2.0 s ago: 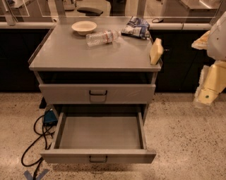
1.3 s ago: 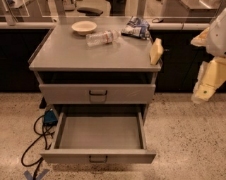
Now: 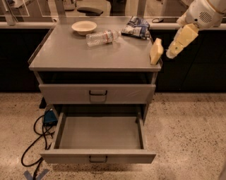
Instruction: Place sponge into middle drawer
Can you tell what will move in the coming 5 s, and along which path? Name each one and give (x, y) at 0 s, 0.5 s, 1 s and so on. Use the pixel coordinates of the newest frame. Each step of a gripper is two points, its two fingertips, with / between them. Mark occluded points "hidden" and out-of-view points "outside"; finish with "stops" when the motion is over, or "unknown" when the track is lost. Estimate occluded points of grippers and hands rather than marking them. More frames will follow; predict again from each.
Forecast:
yellow sponge: (156, 51) (156, 51) (156, 51) (156, 52) (156, 52) (156, 52) (156, 54) (154, 55) (153, 57) stops
robot gripper: (170, 56)/(178, 22) (167, 55)/(179, 24) (167, 55)/(178, 25) (164, 51)/(178, 28) (159, 49)/(173, 29) (153, 52)/(168, 32) (142, 59)/(155, 39) (142, 58)/(151, 43) (142, 57)/(148, 46) (144, 54)/(146, 50) (144, 52)/(145, 48)

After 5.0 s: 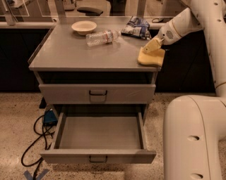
yellow sponge: (151, 57) (159, 47) (166, 46) (168, 51) (166, 56) (164, 61) (152, 69) (139, 77) (125, 86) (123, 99) (121, 112)
robot gripper: (144, 52)/(145, 48) (152, 40)/(153, 36) (160, 39)/(160, 35) (161, 43)/(162, 39) (160, 49)/(160, 44) (158, 54)/(157, 50) (147, 62)/(147, 57) (135, 71)/(134, 66) (123, 80)/(122, 75) (119, 93)/(119, 89) (115, 107)/(115, 102)

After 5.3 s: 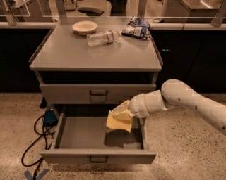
yellow sponge: (120, 121) (122, 124) (125, 127) (125, 126) (123, 126) (119, 124) (118, 125) (119, 127) (120, 128) (121, 130) (121, 130)
robot gripper: (113, 116)/(113, 111) (115, 119)/(115, 115) (117, 122)/(118, 118) (118, 121)/(118, 118) (116, 121)/(116, 117) (112, 121)/(113, 117) (112, 122)/(113, 118) (113, 123)/(114, 119) (114, 124)/(115, 120) (115, 126)/(116, 121) (114, 132)/(118, 117)

